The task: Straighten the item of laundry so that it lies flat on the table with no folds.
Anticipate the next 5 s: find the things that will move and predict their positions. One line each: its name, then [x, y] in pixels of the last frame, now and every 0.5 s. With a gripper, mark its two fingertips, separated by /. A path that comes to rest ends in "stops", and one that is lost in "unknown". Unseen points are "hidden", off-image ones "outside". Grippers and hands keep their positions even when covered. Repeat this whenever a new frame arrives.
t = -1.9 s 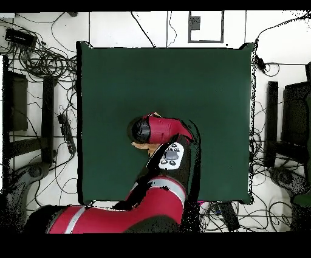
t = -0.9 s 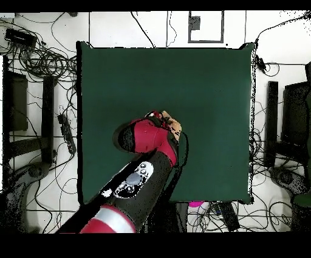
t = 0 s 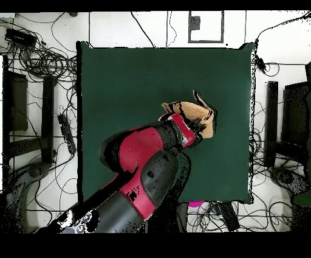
tan towel: [190, 119] [195, 125] [188, 125] [183, 118] [181, 115] [180, 112] [181, 111] [180, 110] [181, 106] stops
gripper: [205, 123]/[205, 123] [209, 133]/[209, 133] [201, 130]/[201, 130] [204, 120]/[204, 120] [195, 98]/[195, 98] [161, 89]/[161, 89] [167, 85]/[167, 85] [165, 90]/[167, 91] [160, 87]/[169, 92] [183, 104]/[191, 111] [188, 131]/[194, 140]

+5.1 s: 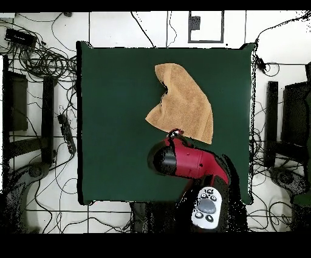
gripper: [185, 133]/[191, 141] [165, 132]/[172, 139] [159, 128]/[166, 135] [184, 118]/[192, 126] [204, 95]/[212, 103] [189, 85]/[199, 91] [176, 86]/[184, 92] [165, 90]/[173, 96] [168, 99]/[175, 105] [170, 105]/[175, 112] [161, 107]/[166, 115]

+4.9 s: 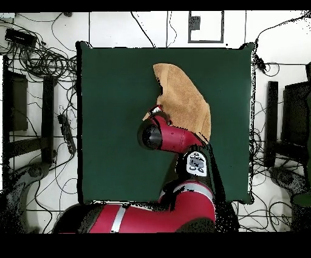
tan towel: [179, 105] [174, 107] [173, 108] [173, 108] [173, 108] [173, 108] [173, 108] [173, 108] [173, 108] [172, 109] [171, 110]
gripper: [163, 106]/[168, 114] [148, 114]/[153, 122] [144, 119]/[149, 126] [144, 121]/[149, 128] [142, 120]/[148, 128] [165, 112]/[172, 120] [180, 101]/[186, 109] [178, 105]/[183, 113] [175, 104]/[180, 112] [166, 107]/[170, 115] [159, 110]/[163, 118]

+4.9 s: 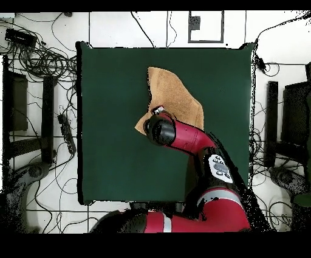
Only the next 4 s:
gripper: [161, 109]/[165, 118] [153, 113]/[157, 121] [148, 114]/[152, 122] [145, 117]/[149, 125] [145, 118]/[149, 126] [141, 129]/[144, 138] [143, 136]/[148, 144] [163, 123]/[169, 131] [185, 109]/[191, 118]

